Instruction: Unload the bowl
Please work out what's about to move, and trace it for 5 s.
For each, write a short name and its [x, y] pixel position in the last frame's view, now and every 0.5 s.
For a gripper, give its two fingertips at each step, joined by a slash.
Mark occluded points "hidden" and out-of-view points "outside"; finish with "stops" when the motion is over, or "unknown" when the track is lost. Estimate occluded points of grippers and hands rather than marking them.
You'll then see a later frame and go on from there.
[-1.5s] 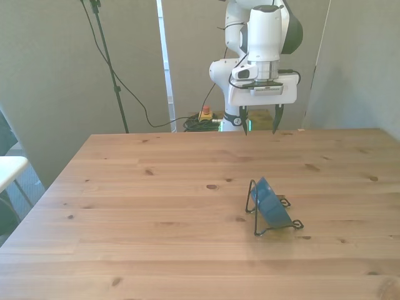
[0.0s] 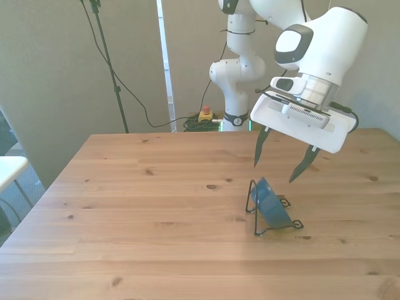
blue bowl: [271, 204] [271, 204] [271, 204] [271, 204] [273, 204] [281, 195] [279, 182] [278, 169] [276, 156] [274, 166] [273, 167]
gripper: [257, 165]/[290, 179] [246, 173]/[276, 190] [244, 179]/[275, 196] [249, 181]/[271, 194] [255, 185]/[266, 191] [261, 182]/[261, 182] [277, 153]/[277, 153] [261, 147]/[261, 147] [256, 155]/[256, 155] [255, 165]/[255, 165] [251, 166]/[256, 166]

